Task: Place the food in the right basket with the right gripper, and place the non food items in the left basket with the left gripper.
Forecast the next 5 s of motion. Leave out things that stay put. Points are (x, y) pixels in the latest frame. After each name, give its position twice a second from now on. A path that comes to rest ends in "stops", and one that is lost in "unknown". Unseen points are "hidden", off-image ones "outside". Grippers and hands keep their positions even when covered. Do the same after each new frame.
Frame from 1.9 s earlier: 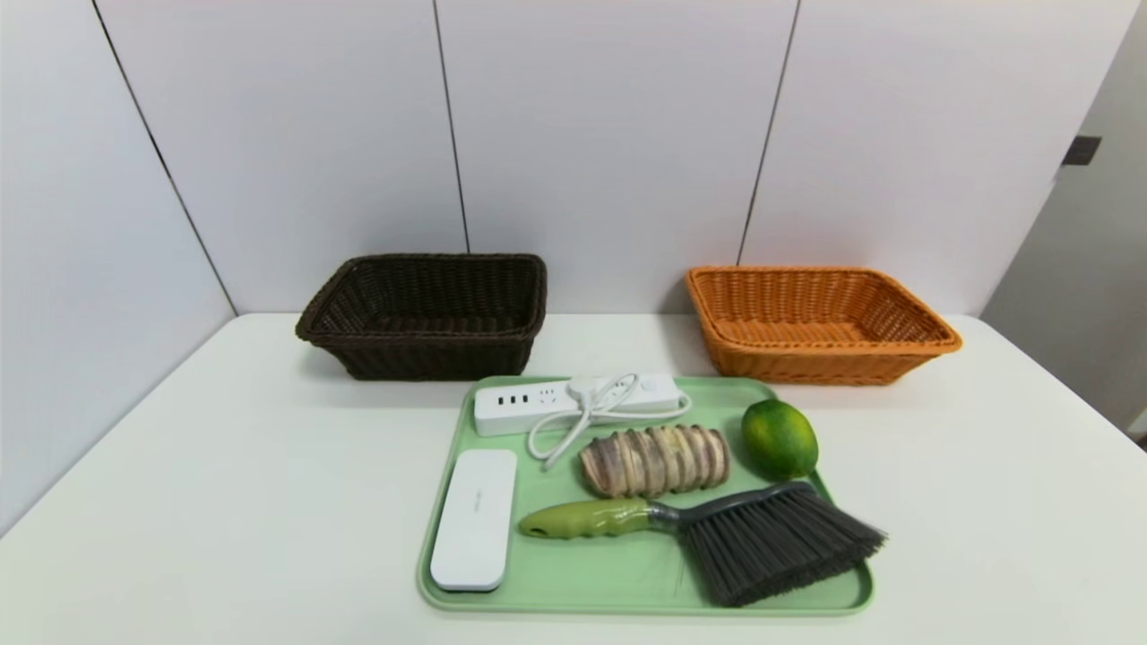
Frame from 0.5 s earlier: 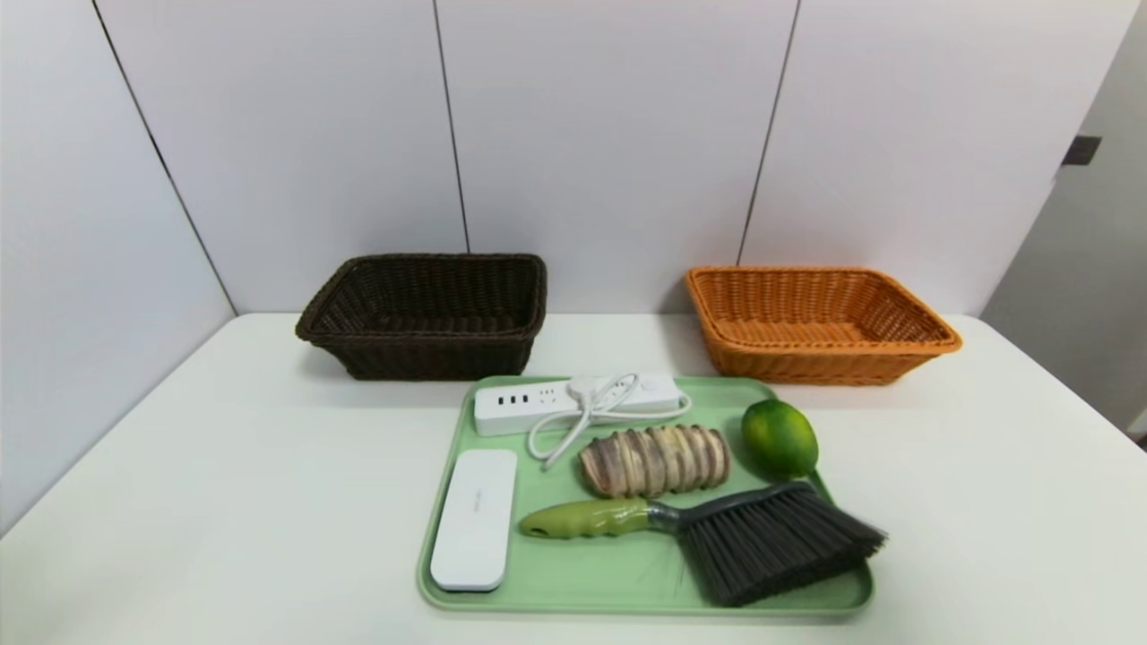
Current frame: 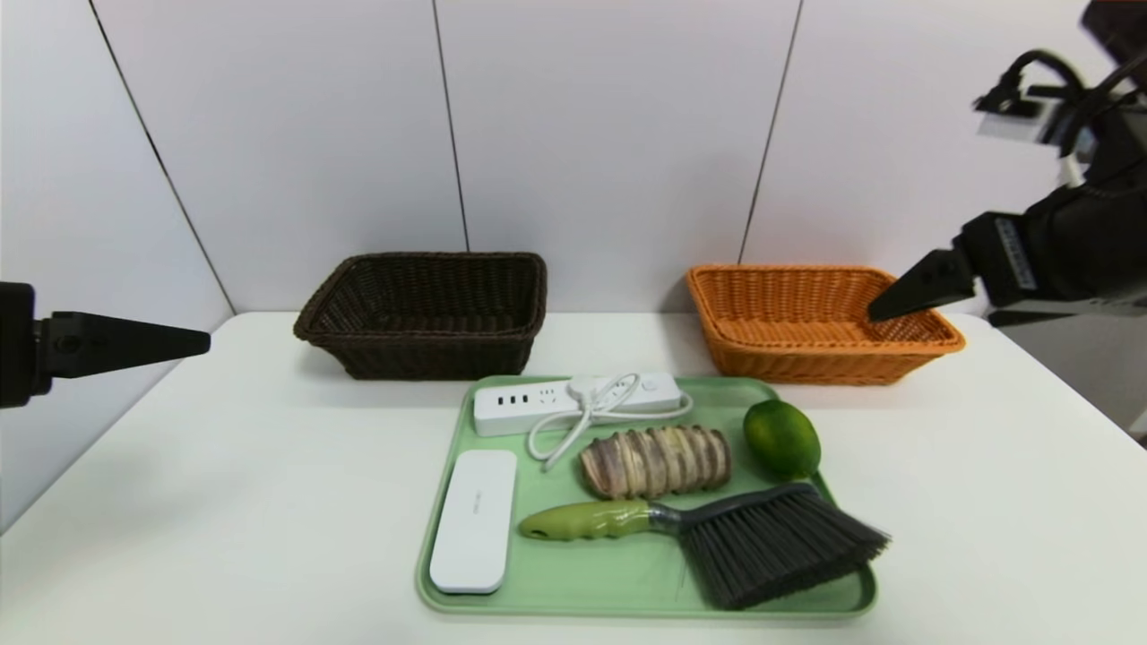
green citrus fruit: (780, 439) (780, 439) (780, 439) (780, 439) (781, 440) (782, 440) (783, 441) (792, 422) (797, 364) (796, 249) (781, 267)
robot's left gripper: (124, 339) (205, 323) (271, 344) (287, 352) (290, 358) (293, 357) (293, 351) (291, 344) (292, 331) (302, 323) (316, 322)
robot's right gripper: (930, 329) (837, 395) (803, 412) (803, 420) (795, 429) (787, 429) (783, 433) (787, 424) (807, 372) (801, 241) (785, 269)

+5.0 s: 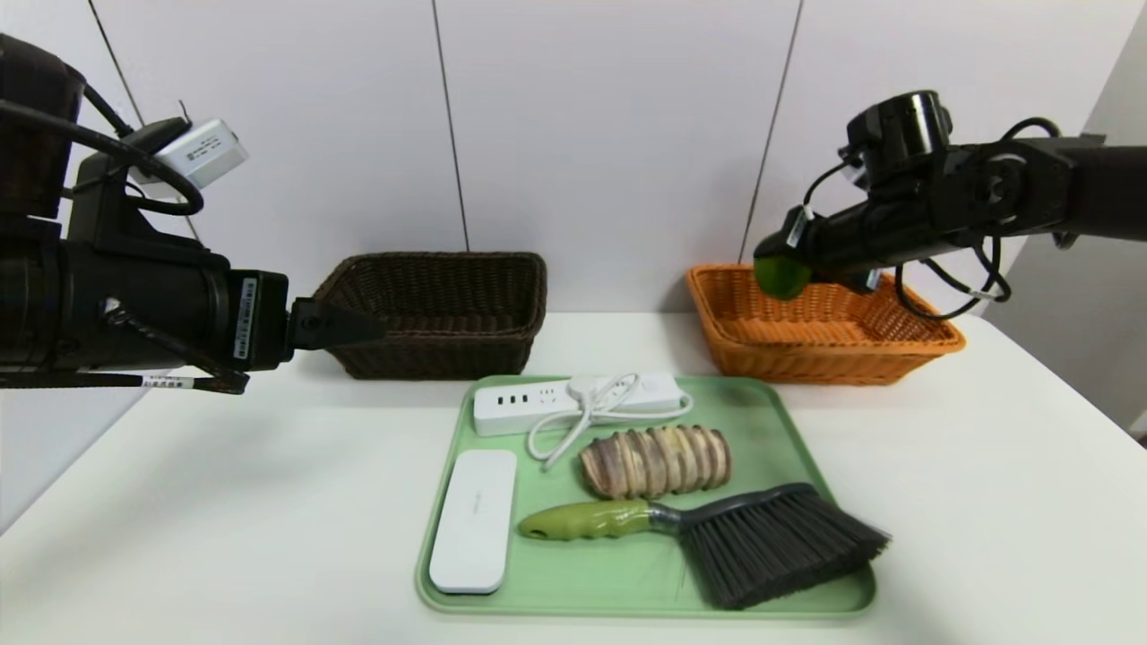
green citrus fruit: (781, 267) (776, 296) (762, 312) stops
robot's left gripper: (316, 322) (325, 328) (328, 330) (326, 324) (336, 323) (377, 381) (438, 449) (463, 471) (485, 475) (489, 483) (489, 487)
robot's right gripper: (785, 269) (780, 296) (782, 296) (792, 275) (868, 255) (953, 318) (979, 404) (974, 422) (978, 422) (987, 428) (995, 429)

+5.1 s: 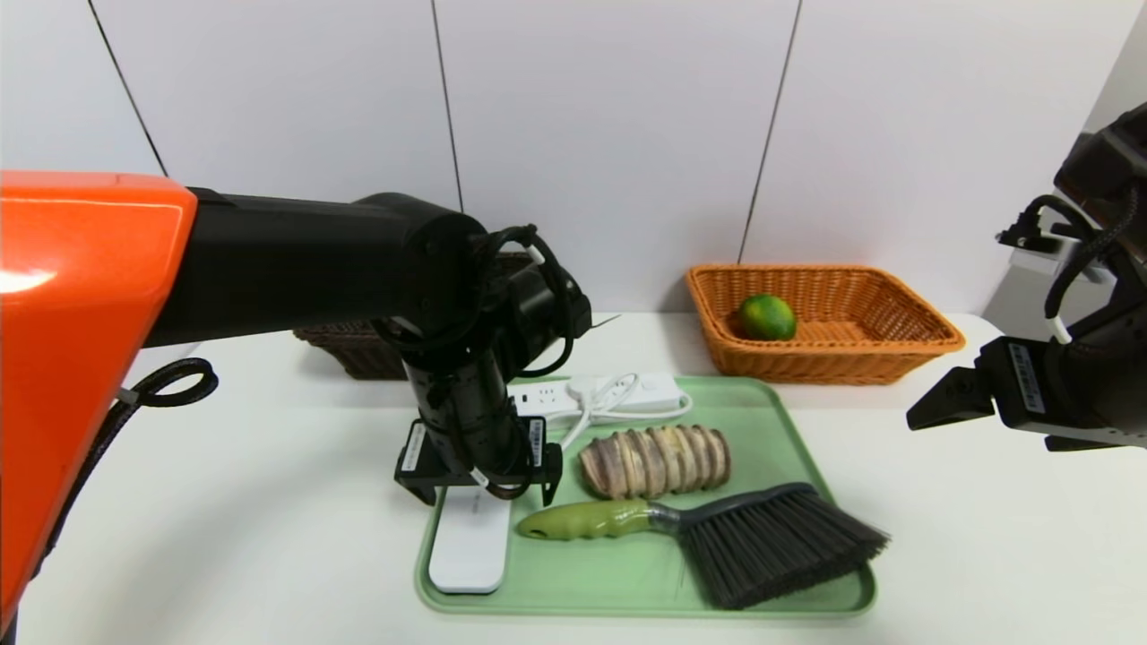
flat white case: (475, 520) (475, 520) (475, 520) (475, 520) (476, 520) (488, 520) (491, 498) (415, 334) (378, 255) (377, 260) (379, 284)
robot's left gripper: (489, 488) (492, 490) (495, 492) (499, 489) (498, 494) (498, 495) (496, 467) (416, 312) (358, 217) (375, 247) (377, 275)

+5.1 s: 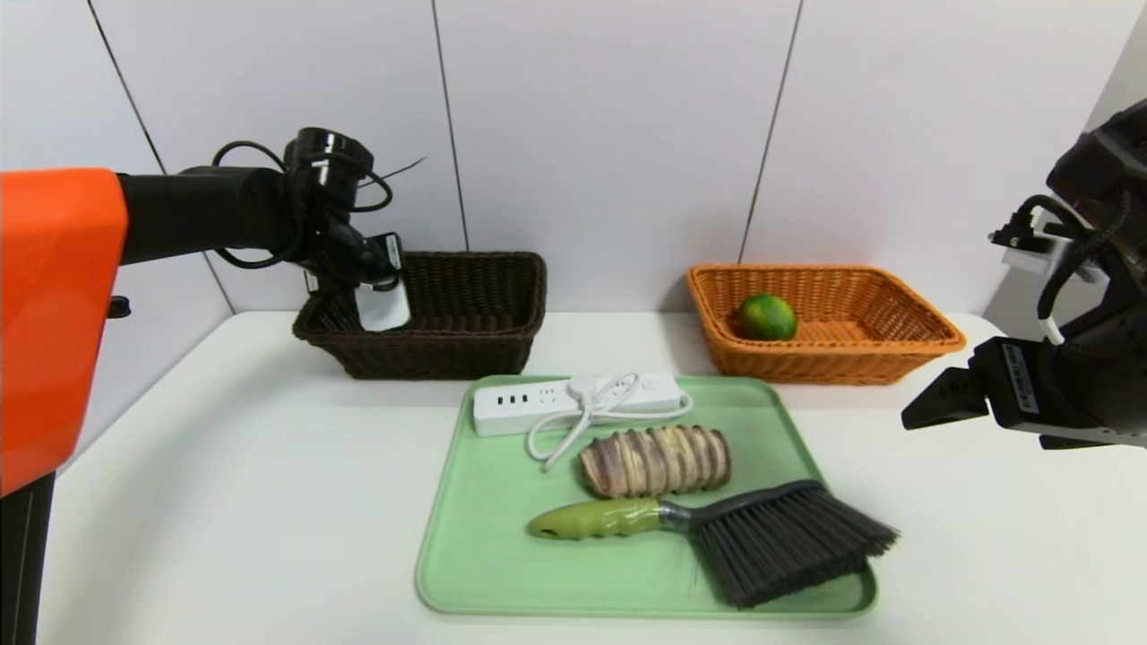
robot's left gripper: (378, 277) (380, 285) (384, 293) (381, 283) (396, 198) (561, 217) (451, 367) (333, 399) (313, 417) (305, 424) (301, 424)
robot's right gripper: (990, 428) (953, 391) (953, 393) (954, 394) (949, 400) (935, 380) (808, 322) (703, 407) (687, 428) (674, 443) (668, 449)

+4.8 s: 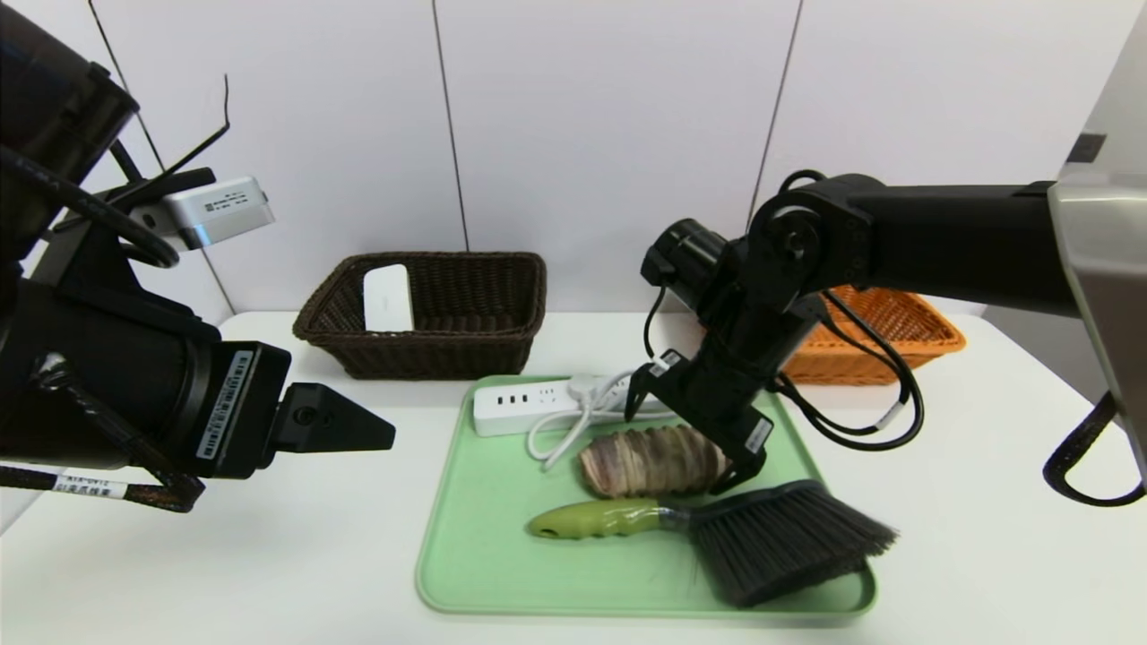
striped bread roll: (654, 462) (654, 462) (656, 462) (660, 446) (665, 429) (723, 332) (810, 206) (842, 245) (834, 285) (832, 308) (834, 315)
robot's left gripper: (302, 424) (300, 422) (299, 420) (297, 416) (297, 414) (302, 424) (303, 439) (326, 431) (329, 432) (326, 431) (372, 368)
robot's right gripper: (670, 446) (666, 453) (664, 457) (663, 459) (668, 438) (701, 347) (841, 194) (858, 251) (841, 294) (846, 292) (874, 242)

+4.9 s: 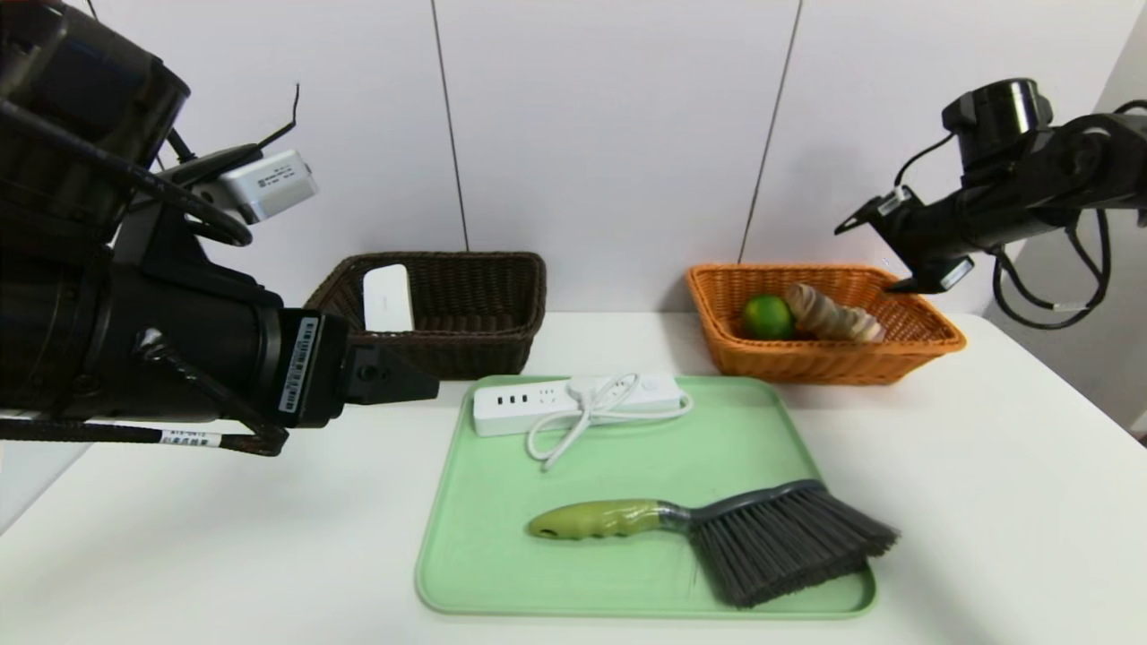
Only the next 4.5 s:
robot's left gripper: (360, 375) (397, 346) (317, 453) (431, 494) (534, 446) (528, 471) (556, 455) (551, 467) (559, 490) (591, 499)
robot's right gripper: (868, 254) (891, 218) (946, 254) (1018, 258) (1041, 259) (1036, 259) (1030, 239) (1011, 257) (1001, 253) (987, 258)

